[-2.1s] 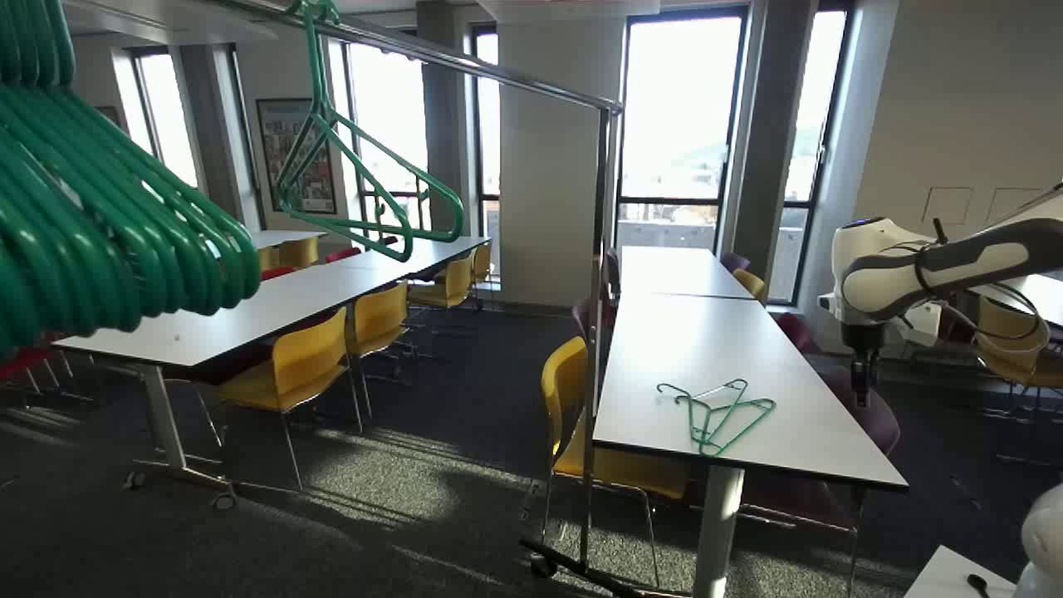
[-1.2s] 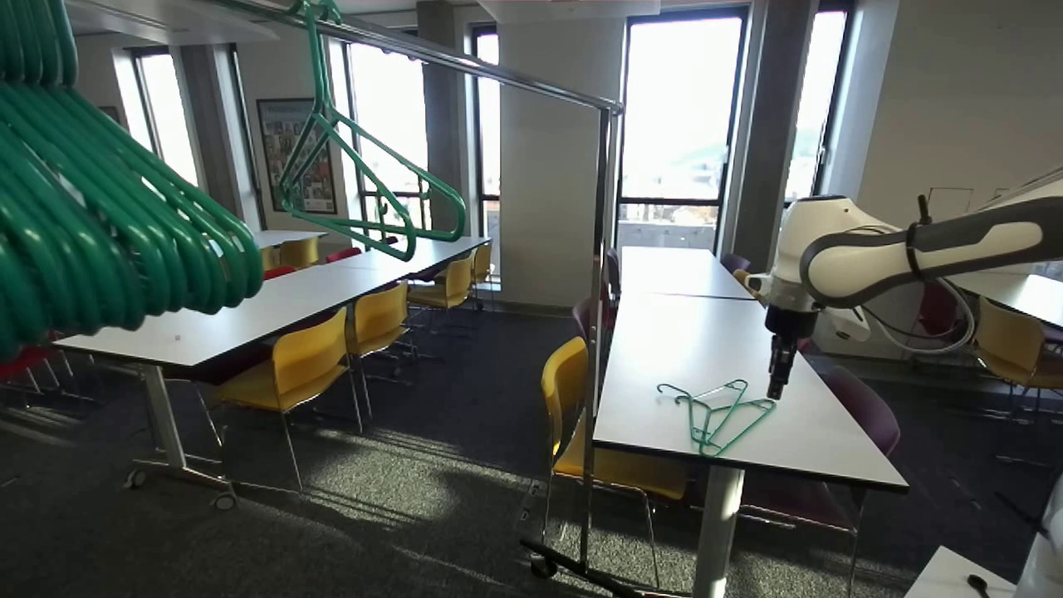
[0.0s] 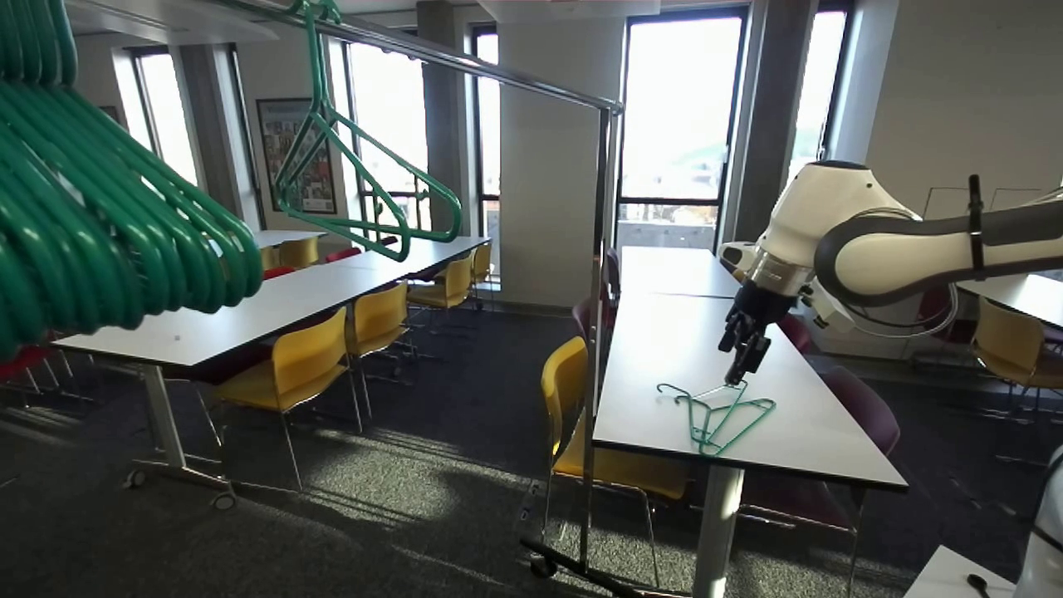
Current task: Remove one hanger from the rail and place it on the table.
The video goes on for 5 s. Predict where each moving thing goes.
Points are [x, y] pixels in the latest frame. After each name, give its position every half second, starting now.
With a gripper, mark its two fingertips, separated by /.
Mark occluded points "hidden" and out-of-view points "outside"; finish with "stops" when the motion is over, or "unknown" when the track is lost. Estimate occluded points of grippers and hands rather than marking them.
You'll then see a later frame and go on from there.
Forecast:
gripper: [722, 351]/[729, 382] [672, 342]/[674, 368] [609, 328]/[611, 353] [543, 317]/[560, 346] [520, 304]/[539, 332] [508, 281]/[522, 288] [496, 234]/[501, 206] [461, 202]/[468, 153] [453, 211]/[460, 163] [452, 201]/[471, 143] [421, 247]/[441, 182]

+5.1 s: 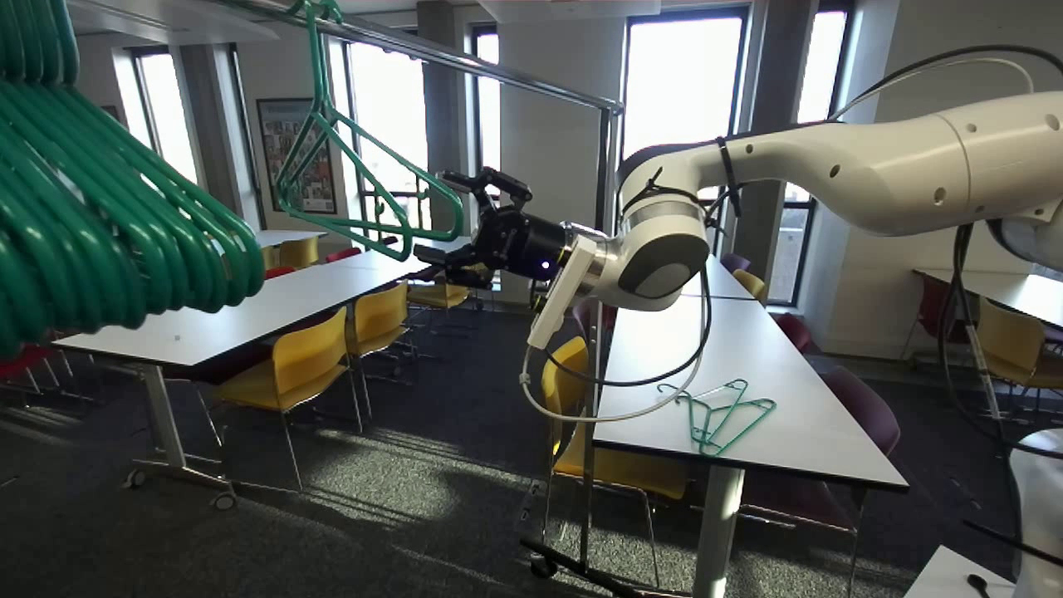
green plastic hanger: [359, 156] [359, 156] [355, 156] [347, 156] [350, 156] [351, 155] [352, 150] [354, 144] [358, 141] [363, 141] [386, 144]
gripper: [415, 251]/[435, 185] [392, 246]/[412, 173] [385, 224]/[396, 183] [386, 220]/[395, 187] [393, 240]/[412, 171] [389, 250]/[407, 180] [371, 252]/[389, 183] [350, 237]/[365, 184] [345, 215]/[348, 203] [345, 216]/[348, 202] [347, 238]/[361, 182]

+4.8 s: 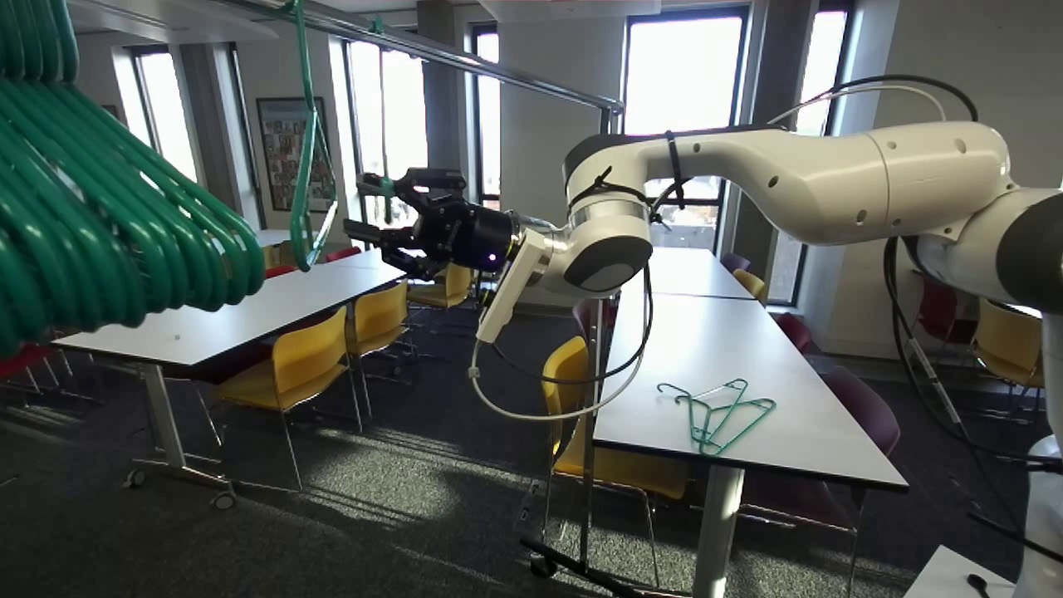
green plastic hanger: [375, 141] [398, 147] [401, 150] [394, 152] [399, 153] [407, 148] [415, 146] [422, 140] [422, 123] [439, 110] [508, 111]
gripper: [344, 229]/[355, 189] [350, 244]/[369, 177] [353, 241]/[374, 171] [370, 239]/[392, 172] [380, 260]/[399, 193] [393, 231]/[414, 165] [394, 202]/[404, 172] [396, 188]/[399, 178] [396, 184]/[399, 177] [445, 175]/[448, 170] [512, 167]/[515, 163]

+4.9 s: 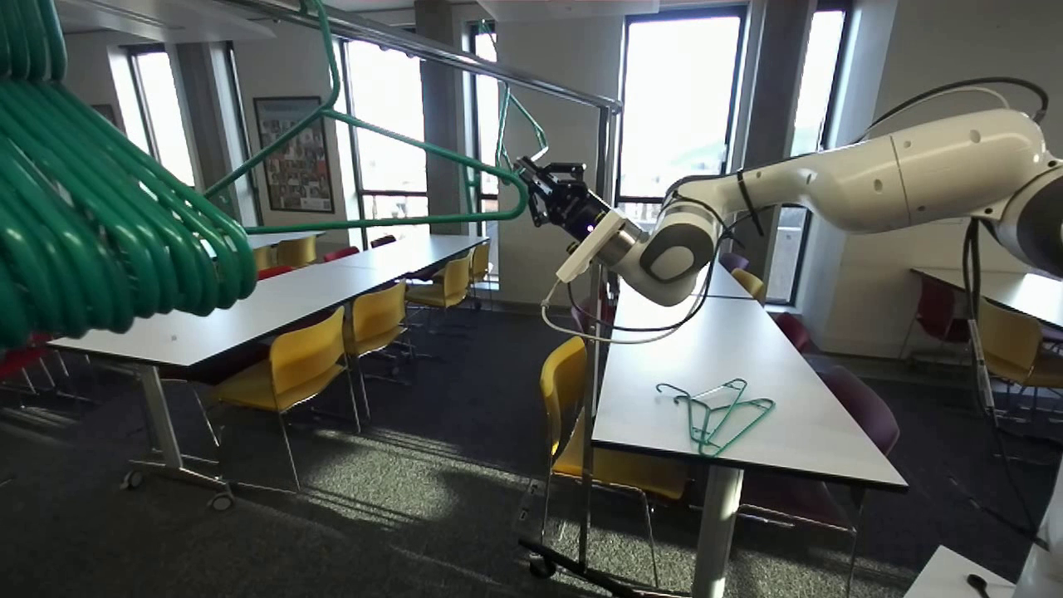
green plastic hanger: [513, 110] [474, 118] [453, 143] [463, 191] [478, 243] [525, 297] [589, 321] [613, 362] [630, 430] [675, 428] [702, 401]
gripper: [512, 168]/[515, 163] [479, 166]/[482, 161] [469, 184]/[471, 179] [472, 232]/[473, 227] [502, 285]/[504, 280] [549, 328]/[549, 324] [617, 349]/[616, 346] [651, 370]/[649, 369] [664, 436]/[662, 438] [709, 430]/[708, 433] [765, 338]/[765, 341]

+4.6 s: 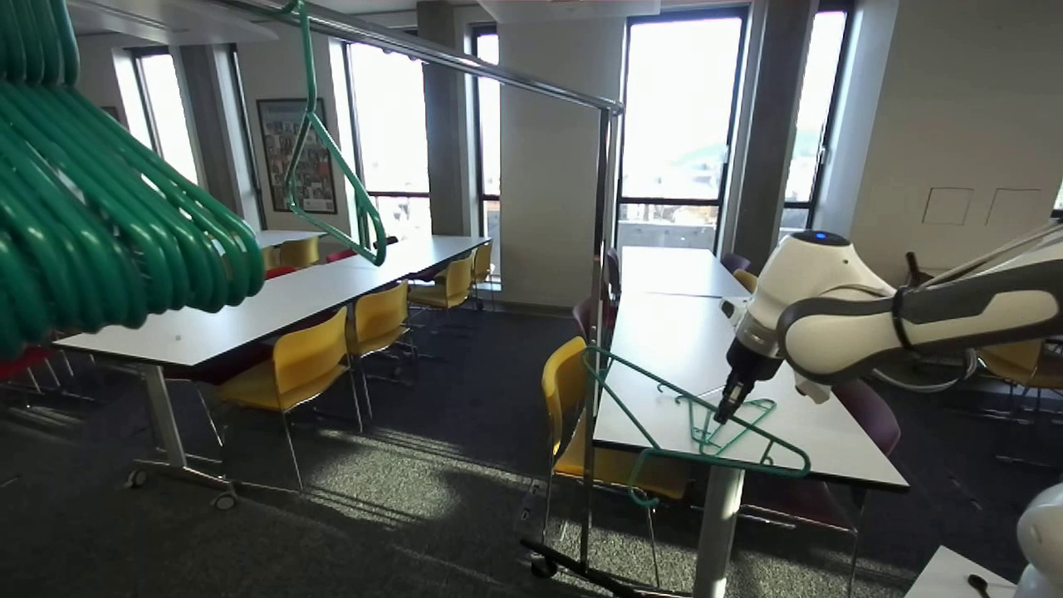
green plastic hanger: [684, 425] [707, 395] [730, 364] [751, 335] [749, 331] [767, 315] [791, 300] [788, 301] [759, 318] [741, 320] [745, 304]
gripper: [720, 416]/[718, 419] [778, 325]/[777, 328] [811, 306]/[810, 310] [783, 308]/[783, 312] [780, 303]/[780, 306] [794, 290]/[794, 294] [829, 286]/[829, 289] [816, 281]/[816, 284] [766, 303]/[765, 306] [757, 319]/[754, 321] [770, 297]/[767, 300]

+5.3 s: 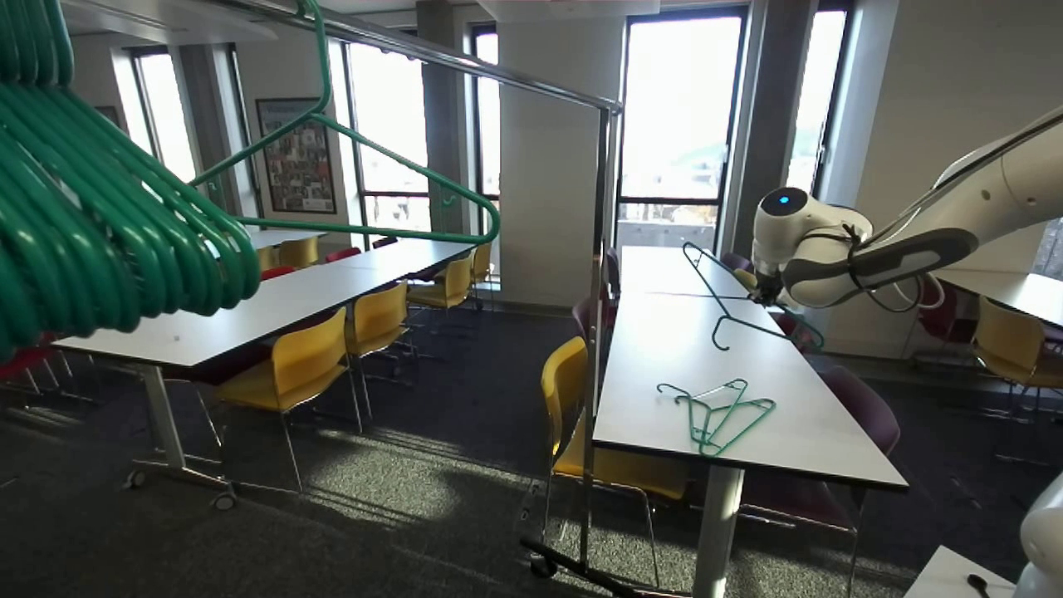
green plastic hanger: [747, 304] [751, 306] [747, 315] [733, 326] [726, 338] [718, 353] [709, 387] [712, 400] stops
gripper: [770, 300]/[767, 303] [772, 298]/[770, 301] [762, 316]/[760, 318] [743, 320]/[741, 322] [739, 333]/[738, 336] [732, 348]/[731, 351] [734, 349]/[730, 360] [741, 356]/[731, 381] [738, 360]/[725, 383] [729, 345]/[715, 360] [723, 334]/[712, 341]

